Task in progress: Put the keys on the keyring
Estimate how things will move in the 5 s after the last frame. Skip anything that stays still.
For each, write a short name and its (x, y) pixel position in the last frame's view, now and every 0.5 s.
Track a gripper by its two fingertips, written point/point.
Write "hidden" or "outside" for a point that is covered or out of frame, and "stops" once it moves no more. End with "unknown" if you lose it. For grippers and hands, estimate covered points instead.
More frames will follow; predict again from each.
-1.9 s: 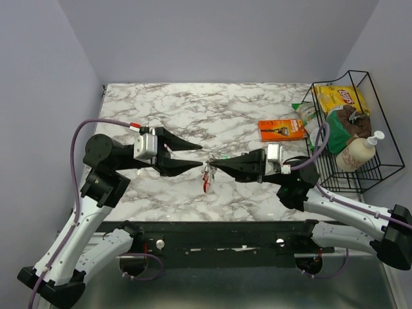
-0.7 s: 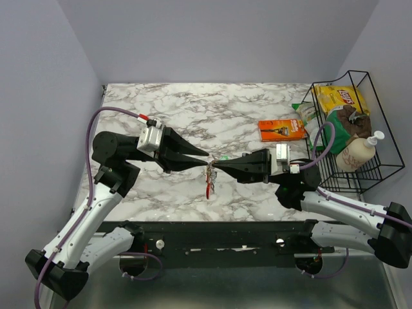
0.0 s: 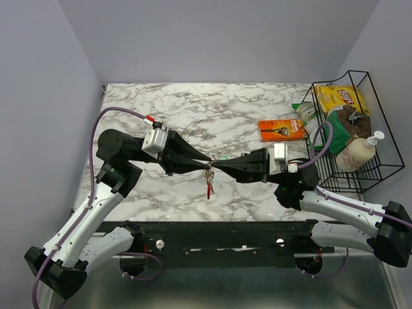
red-handled keyring with keys: (209, 181) (207, 183) (207, 183) (209, 182) (203, 175) (196, 171) (194, 175) (196, 176) (194, 167) (186, 167) (192, 172)
robot's left gripper: (211, 160)/(210, 165) (211, 162)/(211, 163) (213, 160)/(212, 164) (213, 160)/(213, 160) (207, 156)/(207, 156) (195, 158)/(195, 158) (190, 166)/(190, 166) (194, 163)/(194, 163) (194, 154)/(194, 154) (185, 151)/(185, 151) (186, 153)/(186, 153)
robot's right gripper: (213, 162)/(213, 162) (213, 161)/(213, 161) (212, 162)/(212, 162) (213, 160)/(213, 160) (216, 164)/(219, 149) (216, 166)/(220, 148) (210, 166)/(214, 148) (207, 155)/(218, 132) (202, 131)/(219, 119) (207, 156)/(219, 150) (217, 168)/(225, 165)

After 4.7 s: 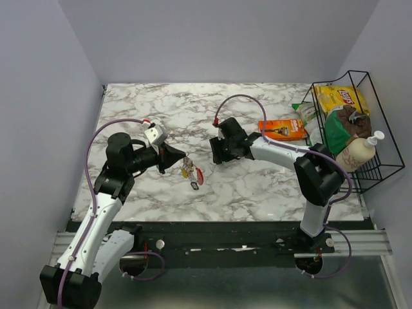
key with green tag: hidden hidden hidden hidden hidden hidden (218, 149) hidden (217, 174) stops
robot's right gripper: (214, 161)/(224, 157) (216, 167)/(223, 165) (217, 163)/(221, 162) (219, 162)/(221, 161) (219, 163)/(221, 162) (221, 162)/(221, 162) (220, 148)/(220, 148) (218, 162)/(218, 162) (219, 171)/(219, 171) (219, 172)/(222, 170) (220, 170)/(223, 168)

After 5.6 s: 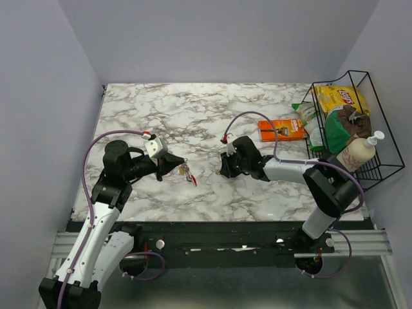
red-handled keyring with keys: (188, 173) (188, 173) (187, 174) (185, 177) (185, 178) (184, 184) stops
key with green tag: (220, 172) (218, 171) (219, 169) (214, 168) (210, 171) (200, 172) (193, 176) (189, 179) stops
robot's left gripper: (184, 159)/(184, 159) (184, 159)/(184, 159) (184, 160)/(184, 160) (183, 163)/(183, 163) (183, 165)/(183, 165) (182, 172)/(182, 172) stops
robot's right gripper: (221, 172)/(223, 171) (222, 172)/(222, 172) (221, 166)/(221, 166) (217, 163)/(217, 163) (211, 167)/(211, 167) (199, 167)/(199, 167) (191, 175)/(191, 175) (187, 176)/(187, 176) (186, 171)/(186, 171) stops

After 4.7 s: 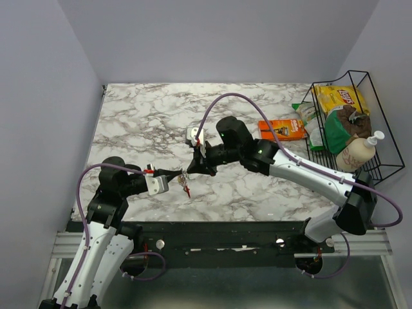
red-handled keyring with keys: (185, 183) (183, 184) (183, 185) (188, 187) (192, 182) (198, 177) stops
key with green tag: (188, 176) (188, 176) (189, 176) (192, 175) (200, 173) (211, 174) (218, 174) (224, 174) (227, 175) (225, 178) (225, 178)
robot's left gripper: (183, 172)/(183, 172) (183, 173)/(183, 173) (183, 174)/(183, 174) (186, 173)/(186, 173) (191, 164)/(191, 164) (193, 162)/(193, 162) (200, 152)/(200, 152) (205, 151)/(205, 151) (203, 148)/(206, 151) (184, 132)/(196, 139) (143, 134)/(162, 138)
robot's right gripper: (188, 170)/(188, 170) (188, 170)/(188, 170) (188, 170)/(188, 170) (191, 171)/(191, 171) (203, 166)/(203, 166) (212, 171)/(212, 171) (215, 170)/(215, 170) (226, 167)/(226, 167) (226, 171)/(228, 169) (218, 168)/(227, 160) (185, 172)/(191, 162)

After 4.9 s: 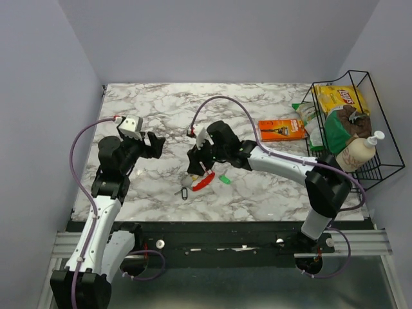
robot's left gripper: (146, 132)/(164, 137) (148, 146)/(164, 149) (150, 146)/(166, 150) (151, 139)/(167, 138) (151, 140)/(167, 137) (152, 140)/(167, 138) (151, 150)/(166, 144) (155, 168)/(168, 159) stops
robot's right gripper: (188, 171)/(195, 161) (181, 176)/(185, 170) (183, 174)/(188, 168) (193, 164)/(199, 158) (199, 160)/(206, 156) (196, 164)/(201, 160) (184, 174)/(188, 169) (181, 179)/(184, 175) stops

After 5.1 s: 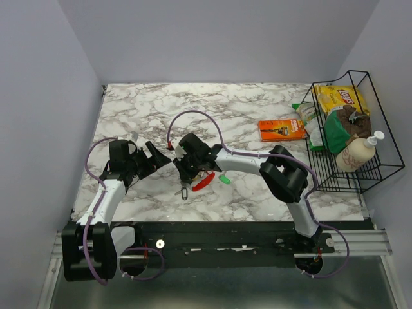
red-handled keyring with keys: (198, 179) (197, 180) (195, 178) (191, 179) (190, 184) (189, 189) (191, 193) (195, 196) (200, 196) stops
robot's left gripper: (156, 167)/(170, 159) (157, 167)/(170, 159) (154, 157)/(169, 152) (160, 143)/(173, 147) (164, 143)/(174, 149) (175, 163)/(183, 165) (184, 169)/(190, 171) (188, 178)/(193, 180) (193, 180)/(197, 182) (197, 184)/(199, 185) (197, 182)/(199, 184)
robot's right gripper: (181, 179)/(183, 177) (182, 176)/(182, 176) (186, 173)/(186, 173) (186, 169)/(186, 169) (189, 177)/(189, 177) (196, 194)/(196, 194) (194, 188)/(194, 188) (197, 188)/(197, 188) (199, 186)/(199, 186) stops

